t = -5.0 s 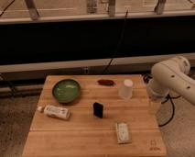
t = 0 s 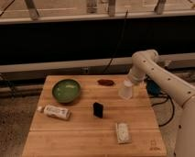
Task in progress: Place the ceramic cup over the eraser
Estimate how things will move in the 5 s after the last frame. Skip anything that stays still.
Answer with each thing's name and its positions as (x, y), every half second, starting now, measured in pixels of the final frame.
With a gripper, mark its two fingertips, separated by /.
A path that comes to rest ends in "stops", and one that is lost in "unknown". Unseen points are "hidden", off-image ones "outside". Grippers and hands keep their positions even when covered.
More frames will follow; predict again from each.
white cup: (126, 89) (125, 90) (125, 90) (124, 90) (123, 91) (123, 91) (122, 92) (121, 92) (121, 92) stops
robot's right gripper: (133, 97)/(125, 81) (132, 97)/(124, 82) (131, 98)/(123, 83) (129, 97)/(123, 86) (126, 92)/(125, 90) (126, 91)/(126, 90) (126, 91)/(126, 90) (126, 92)/(126, 91) (126, 92)/(125, 91) (124, 92)/(123, 91) (119, 91)/(118, 90)

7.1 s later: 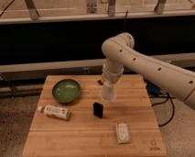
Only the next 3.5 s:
white cup: (109, 91) (102, 97) (98, 102) (98, 106) (97, 111) (96, 114) (96, 115) (98, 115)
robot's right gripper: (108, 89)/(107, 88) (102, 95)/(101, 94) (99, 99)/(98, 99) (98, 103)/(97, 102) (97, 108)/(96, 107) (99, 113)/(91, 108) (103, 117)/(86, 105) (104, 117)/(86, 104)

